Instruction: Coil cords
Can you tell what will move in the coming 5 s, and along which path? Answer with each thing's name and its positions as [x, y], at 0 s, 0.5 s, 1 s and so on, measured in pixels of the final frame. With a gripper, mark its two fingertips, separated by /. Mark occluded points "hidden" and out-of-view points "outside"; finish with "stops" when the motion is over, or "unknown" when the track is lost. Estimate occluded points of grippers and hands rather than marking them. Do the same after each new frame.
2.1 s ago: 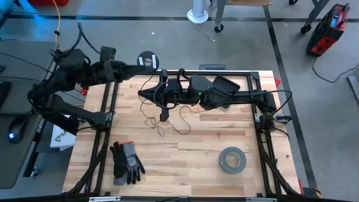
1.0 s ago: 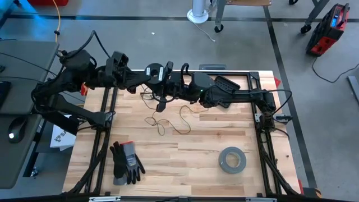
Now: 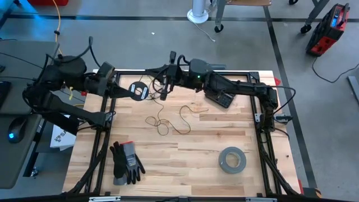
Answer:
black wire spool: [139, 91] [137, 86] [140, 86] [145, 88] [145, 84] [145, 80] [149, 76] [154, 70] [154, 63] [151, 58] [148, 57]
robot's left gripper: [133, 96]/[133, 96] [133, 84]/[133, 84] [134, 90]/[134, 90] [141, 95]/[141, 95] [142, 93]/[142, 93] [141, 89]/[141, 89] [144, 85]/[144, 85] [152, 76]/[152, 76] [151, 69]/[151, 69] [146, 64]/[146, 64] [145, 64]/[145, 64]
robot's right gripper: [146, 69]/[146, 69] [154, 69]/[154, 69] [159, 84]/[159, 82] [158, 85]/[159, 77] [158, 89]/[158, 82] [159, 85]/[159, 85] [162, 87]/[162, 87] [158, 91]/[158, 91] [158, 93]/[158, 88] [163, 89]/[163, 84] [164, 75]/[165, 70]

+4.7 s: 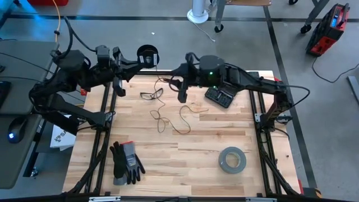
black wire spool: [148, 57] [149, 57] [152, 59] [156, 61] [160, 64] [159, 58] [149, 55] [154, 60] [154, 60] [151, 58] [148, 55]
robot's left gripper: [145, 64]/[145, 64] [145, 64]/[145, 64] [145, 66]/[145, 66] [150, 68]/[150, 68] [156, 71]/[156, 71] [154, 66]/[154, 66] [146, 63]/[146, 63] [150, 67]/[150, 67] [150, 67]/[150, 67] [146, 65]/[146, 65] [144, 64]/[144, 64]
robot's right gripper: [164, 81]/[165, 76] [164, 73]/[166, 68] [165, 80]/[165, 80] [163, 88]/[163, 88] [160, 90]/[160, 90] [161, 107]/[161, 107] [164, 90]/[165, 86] [164, 79]/[165, 73] [163, 81]/[163, 78] stops

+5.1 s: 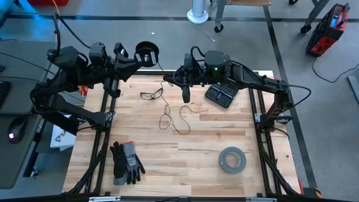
black wire spool: [147, 54] [149, 48] [154, 55] [157, 62] [151, 68] [145, 75] [144, 68] [144, 58] [140, 52] stops
robot's left gripper: [143, 62]/[143, 62] [145, 55]/[145, 55] [151, 61]/[151, 61] [152, 67]/[152, 67] [150, 80]/[150, 80] [139, 81]/[139, 81] [137, 70]/[137, 70] [139, 65]/[139, 65] [136, 58]/[136, 58] stops
robot's right gripper: [164, 79]/[164, 78] [148, 76]/[148, 76] [146, 72]/[146, 72] [147, 66]/[147, 66] [151, 52]/[151, 52] [152, 51]/[152, 51] [156, 53]/[156, 53] [156, 61]/[156, 61] [159, 77]/[160, 72] [161, 81]/[162, 76] [161, 81]/[162, 78]

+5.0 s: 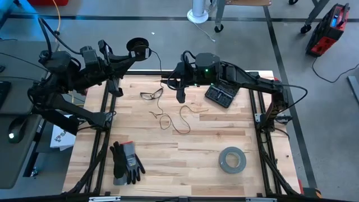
black wire spool: [139, 49] [139, 49] [149, 51] [158, 62] [160, 74] [159, 71] [159, 70] [161, 74] [161, 78] [155, 82] [147, 74]
thin yellow wire: [169, 107] [169, 107] [166, 108] [162, 110] [162, 110] [162, 109] [163, 108] [163, 109] [164, 108] [167, 104] [172, 101]
robot's left gripper: [136, 57]/[136, 58] [136, 57]/[136, 57] [148, 60]/[148, 60] [152, 69]/[152, 69] [151, 76]/[151, 76] [149, 74]/[149, 74] [152, 74]/[152, 74] [151, 69]/[151, 69] [155, 83]/[155, 83] [147, 88]/[147, 88] [141, 80]/[141, 80]
robot's right gripper: [161, 81]/[162, 78] [161, 81]/[161, 78] [147, 91]/[147, 91] [141, 89]/[141, 89] [141, 92]/[141, 92] [143, 84]/[143, 84] [143, 73]/[143, 73] [143, 76]/[143, 76] [144, 71]/[144, 71] [148, 56]/[148, 56] [160, 52]/[160, 52]

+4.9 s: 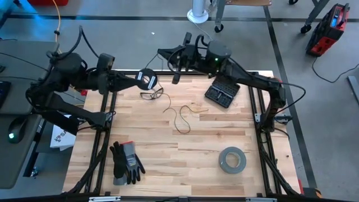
black wire spool: [146, 79] [147, 55] [146, 50] [146, 52] [146, 51] [150, 50] [157, 51] [161, 65] [153, 58] [156, 62] [157, 69]
robot's left gripper: [140, 83]/[140, 83] [143, 62]/[143, 62] [143, 58]/[143, 58] [143, 60]/[143, 60] [143, 59]/[143, 59] [144, 59]/[144, 59] [155, 58]/[155, 58] [155, 69]/[155, 69] [148, 63]/[148, 63] [151, 66]/[151, 66] [152, 73]/[152, 73]
robot's right gripper: [158, 50]/[158, 50] [166, 62]/[166, 62] [169, 84]/[170, 79] [167, 85]/[169, 76] [166, 85]/[167, 79] [168, 81]/[168, 81] [150, 86]/[150, 86] [147, 87]/[147, 87] [147, 86]/[147, 86] [145, 85]/[145, 85] [144, 77]/[144, 77]

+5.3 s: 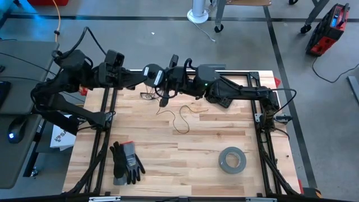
black wire spool: [153, 75] [142, 82] [143, 66] [145, 56] [141, 51] [142, 51] [144, 52] [144, 51] [149, 51] [152, 52] [157, 59]
thin yellow wire: [169, 104] [171, 102] [171, 101] [172, 100] [174, 99] [173, 99] [173, 99] [173, 99] [172, 101] [170, 103] [168, 102]
robot's left gripper: [147, 79]/[147, 78] [135, 85]/[135, 85] [132, 68]/[132, 68] [140, 63]/[140, 63] [138, 58]/[138, 58] [138, 59]/[138, 59] [140, 59]/[140, 59] [140, 59]/[140, 59] [140, 59]/[140, 59] [149, 59]/[149, 59] [150, 64]/[150, 64]
robot's right gripper: [145, 72]/[145, 72] [151, 58]/[151, 58] [160, 57]/[160, 57] [161, 65]/[162, 63] [163, 76]/[164, 70] [162, 78]/[164, 72] [163, 75]/[163, 74] [163, 78]/[164, 74] [164, 77]/[164, 76] [150, 88]/[150, 88] [148, 80]/[148, 80]

